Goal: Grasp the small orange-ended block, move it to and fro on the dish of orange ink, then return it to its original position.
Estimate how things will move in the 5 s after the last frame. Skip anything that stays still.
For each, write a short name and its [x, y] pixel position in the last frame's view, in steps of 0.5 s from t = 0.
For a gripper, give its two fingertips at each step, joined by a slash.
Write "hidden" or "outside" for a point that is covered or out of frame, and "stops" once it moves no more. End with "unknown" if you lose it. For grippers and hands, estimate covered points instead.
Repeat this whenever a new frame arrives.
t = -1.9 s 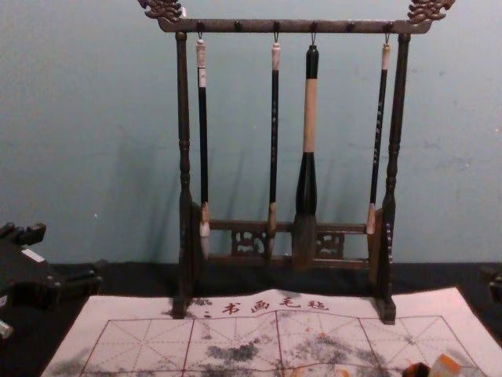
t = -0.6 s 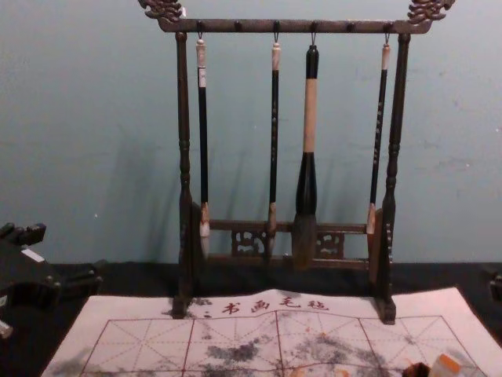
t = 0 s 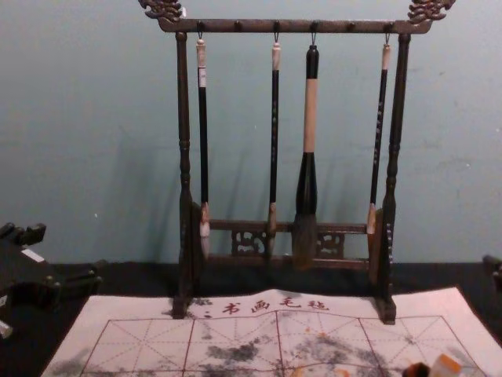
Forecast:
robot's right gripper: [492, 261]/outside outside [500, 319]/outside [471, 366]/outside outside/[488, 326] outside/[481, 336] outside/[472, 339] outside/[472, 337] outside/[472, 338] outside/[464, 344] [451, 368]/[459, 357]

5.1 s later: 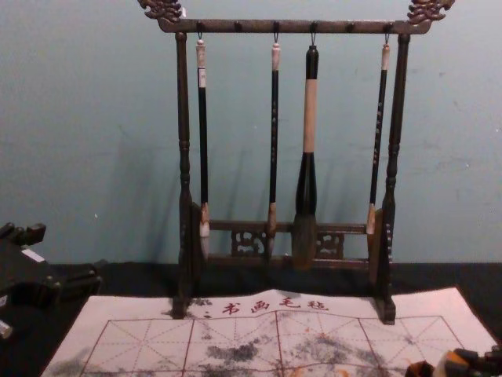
small orange-ended block: [446, 368] [446, 368] [448, 368] [448, 361] [450, 324] [426, 305] [378, 337] [345, 359] [325, 368] [311, 374] hidden
robot's right gripper: [454, 366]/[459, 359] [455, 366]/[459, 360] [456, 364]/[460, 359] [459, 353]/[463, 347] [472, 311]/[476, 306] [445, 282]/[449, 277] [393, 318]/[396, 311] [354, 353]/[357, 344] [323, 365]/[326, 356] outside/[313, 375] outside

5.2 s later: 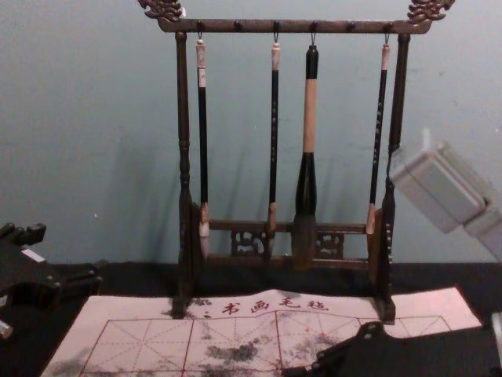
small orange-ended block: hidden [281, 370] [304, 369] [321, 368] [312, 368] [302, 367] [295, 368] [298, 371] [301, 375] [300, 372] [299, 367]
robot's right gripper: outside [284, 374]/[286, 366] [304, 362]/[306, 354] [327, 374]/[329, 365] outside outside [301, 365]/[304, 357] [325, 366]/[327, 358] outside/[311, 375] outside [295, 371]/[298, 363]

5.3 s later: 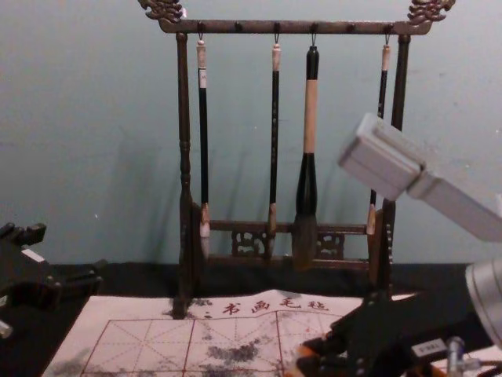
small orange-ended block: [299, 364] hidden hidden [300, 374] [312, 371] [324, 361] [365, 345] [407, 330] [442, 322] [453, 339] [449, 348]
robot's right gripper: [306, 365]/[308, 357] [329, 366]/[331, 358] outside outside [315, 375]/[317, 367] [327, 358]/[329, 350] [369, 314]/[371, 307] [431, 287]/[434, 281] [456, 303]/[459, 297] [468, 319]/[470, 313] [460, 333]/[463, 326]

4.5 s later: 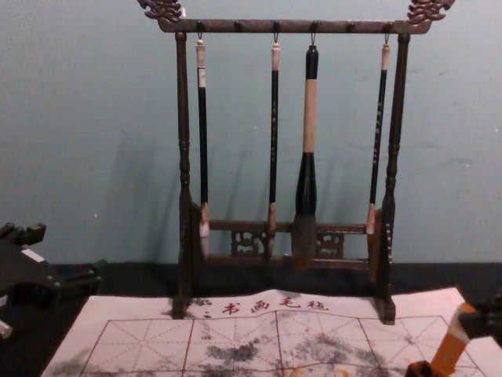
small orange-ended block: [453, 339] [449, 348] [444, 357] [439, 365] [437, 365] [437, 365] [434, 369] stops
robot's right gripper: [468, 319]/[470, 313] [460, 333]/[463, 326] [452, 350]/[455, 343] [445, 363]/[448, 356] [442, 362]/[444, 355] [442, 361]/[445, 355] [434, 373]/[444, 346] outside/[450, 333] [418, 345]/[448, 289] [449, 257]/outside [491, 312]/outside

